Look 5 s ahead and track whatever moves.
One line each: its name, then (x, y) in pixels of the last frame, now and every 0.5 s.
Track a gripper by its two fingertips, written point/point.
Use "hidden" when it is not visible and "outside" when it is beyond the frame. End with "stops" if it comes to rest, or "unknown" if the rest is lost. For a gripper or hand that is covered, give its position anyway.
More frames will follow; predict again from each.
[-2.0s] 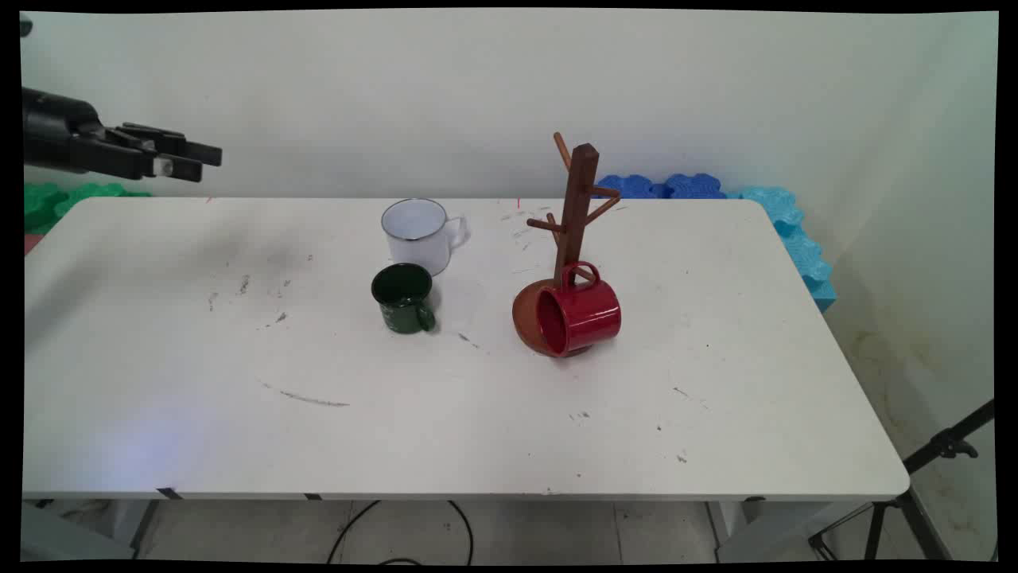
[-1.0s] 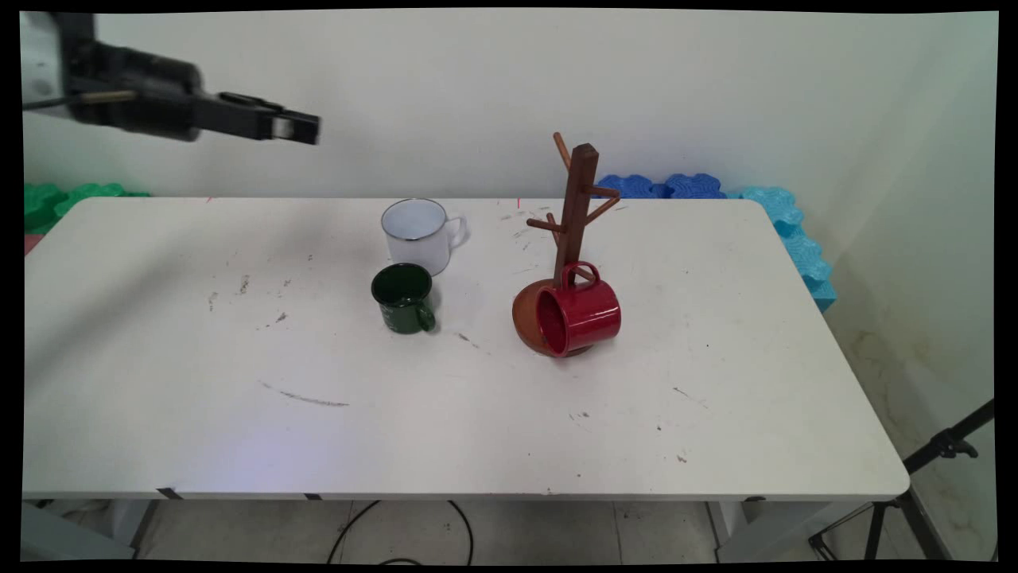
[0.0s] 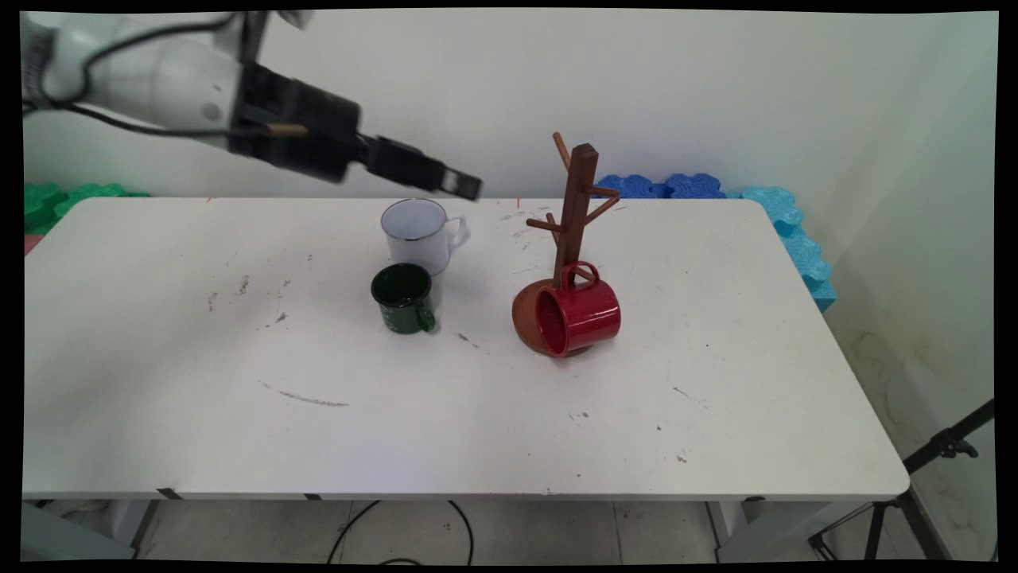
red mug: (579, 314) (579, 314) (579, 314) (579, 314) (579, 314) (579, 314) (579, 313) (581, 311) (586, 309) (596, 308) (602, 315)
robot gripper: (477, 189)/(479, 186) (525, 263)/(526, 255) (553, 312)/(549, 294) (576, 328)/(566, 302) (598, 344)/(582, 310) (604, 350)/(587, 314) (610, 347)/(594, 315) (606, 337)/(598, 323) (608, 333)/(603, 326) (618, 333)/(613, 326) (622, 341)/(618, 334)

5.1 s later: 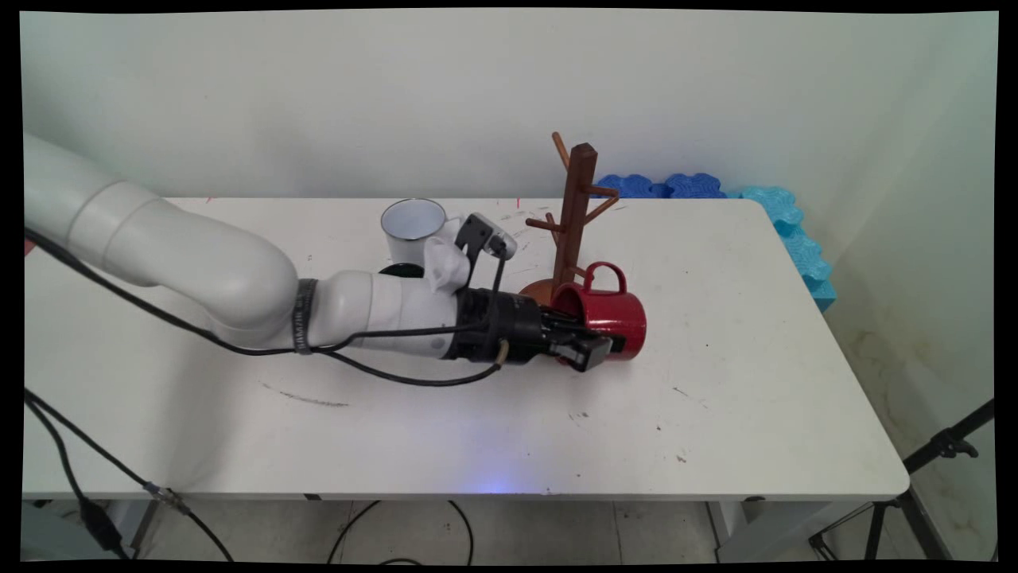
red mug: (603, 318) (579, 314) (549, 274) (479, 245) (441, 223) (409, 246) (377, 280) (371, 314) (387, 333) (403, 343) (415, 352)
robot gripper: (622, 344)/(619, 337) (599, 345)/(596, 337) (562, 309)/(562, 301) (489, 275)/(491, 268) (442, 255)/(445, 249) (402, 281)/(407, 275) (363, 320)/(367, 314) (354, 353)/(359, 346) (372, 371)/(375, 364) (397, 378)/(400, 370) (412, 387)/(415, 379)

